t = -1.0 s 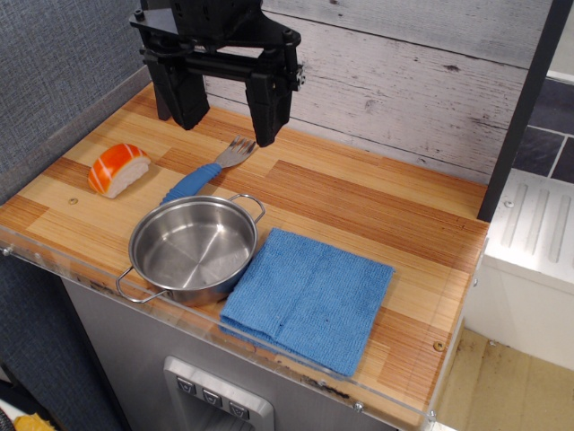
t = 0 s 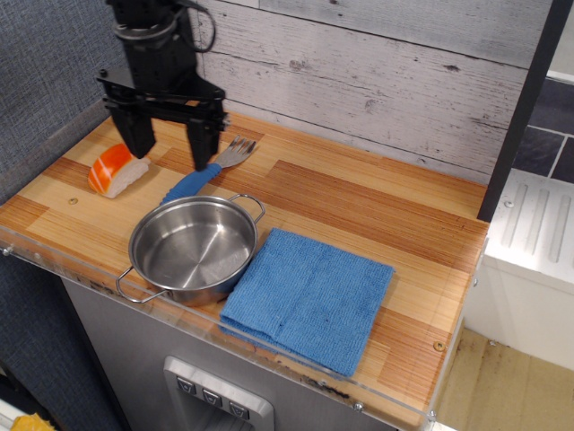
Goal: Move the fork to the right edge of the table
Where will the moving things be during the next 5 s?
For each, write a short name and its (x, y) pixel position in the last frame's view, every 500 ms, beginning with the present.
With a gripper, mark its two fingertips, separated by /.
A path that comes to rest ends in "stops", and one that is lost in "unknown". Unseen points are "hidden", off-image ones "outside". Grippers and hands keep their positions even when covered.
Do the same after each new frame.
blue-handled fork: (207, 171) (207, 171) (207, 171) (202, 174) (162, 174) (241, 165) (341, 175) (376, 185) (401, 195) (392, 215) (395, 224)
steel pot: (193, 250) (193, 250) (193, 250) (193, 250) (211, 257) stops
folded blue cloth: (308, 299) (308, 299) (308, 299) (308, 299) (332, 304) (333, 304) (334, 304) (334, 304) (334, 304) (332, 306) (332, 311)
black robot gripper: (141, 156)/(201, 169) (153, 164)/(210, 175) (171, 181)/(227, 195) (180, 189)/(213, 197) (147, 182)/(178, 186) (226, 173)/(258, 173) (324, 185)/(360, 184) (359, 195)/(395, 195) (386, 211)/(422, 207) (370, 222)/(412, 219) (339, 200)/(411, 193)

